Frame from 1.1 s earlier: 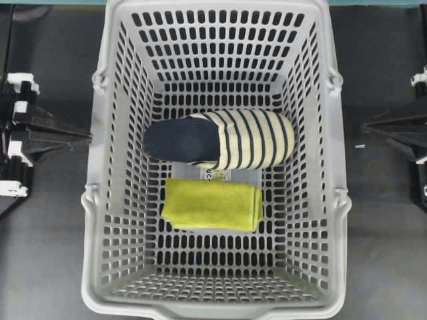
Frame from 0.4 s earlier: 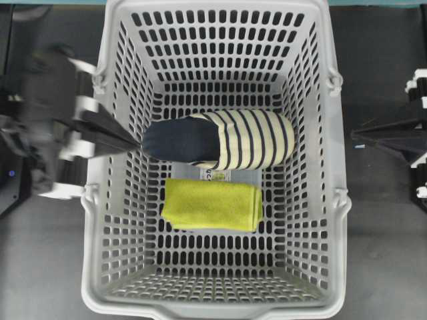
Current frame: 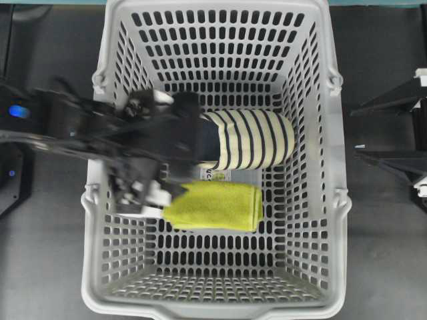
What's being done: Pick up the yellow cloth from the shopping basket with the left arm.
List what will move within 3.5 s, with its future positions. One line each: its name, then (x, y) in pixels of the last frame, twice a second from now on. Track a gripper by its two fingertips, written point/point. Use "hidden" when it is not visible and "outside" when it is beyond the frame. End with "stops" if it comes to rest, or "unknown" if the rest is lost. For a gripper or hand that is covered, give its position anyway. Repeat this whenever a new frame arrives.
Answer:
yellow cloth: (212, 205) (212, 205) (213, 209) (213, 195) (216, 181) (216, 178) stops
robot's left gripper: (206, 149)/(199, 198) (226, 181)/(217, 228) (222, 196)/(217, 222) (228, 190)/(226, 205) (229, 173)/(226, 191) (229, 169)/(226, 187) stops
robot's right gripper: (365, 174)/(361, 120) (365, 168)/(363, 114) (365, 167)/(363, 114) (366, 167)/(363, 114) (367, 167)/(364, 113) stops

